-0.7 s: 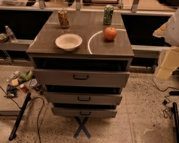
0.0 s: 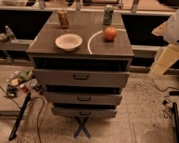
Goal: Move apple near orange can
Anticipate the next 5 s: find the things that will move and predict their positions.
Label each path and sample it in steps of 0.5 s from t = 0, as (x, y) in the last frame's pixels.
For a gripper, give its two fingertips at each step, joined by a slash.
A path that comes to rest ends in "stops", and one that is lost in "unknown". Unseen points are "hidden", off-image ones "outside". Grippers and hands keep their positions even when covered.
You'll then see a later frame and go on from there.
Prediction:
red apple: (110, 34) (110, 34) (110, 34) (110, 34) (110, 34) (110, 34) (110, 34) (110, 34) (110, 34) (106, 32) (96, 26)
robot gripper with yellow fingers: (152, 76)/(152, 33) (140, 66)/(149, 31) (129, 55)/(146, 29) (121, 46)/(144, 26) (120, 44)/(145, 23) (113, 41)/(137, 24) (107, 41)/(128, 27) (103, 39)/(118, 28) (100, 37)/(108, 29) (99, 34)/(104, 29) (89, 27)/(94, 22)

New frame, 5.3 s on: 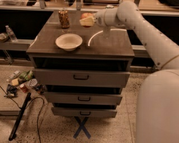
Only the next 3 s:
red apple: (87, 20) (78, 22) (72, 23) (69, 25) (69, 26) (70, 26) (72, 26)
robot gripper with yellow fingers: (80, 22)/(85, 17) (71, 23)/(76, 18) (66, 25)/(71, 20) (63, 26)/(68, 22) (62, 27)/(68, 23) (64, 26)/(70, 21) (65, 24)/(74, 18)

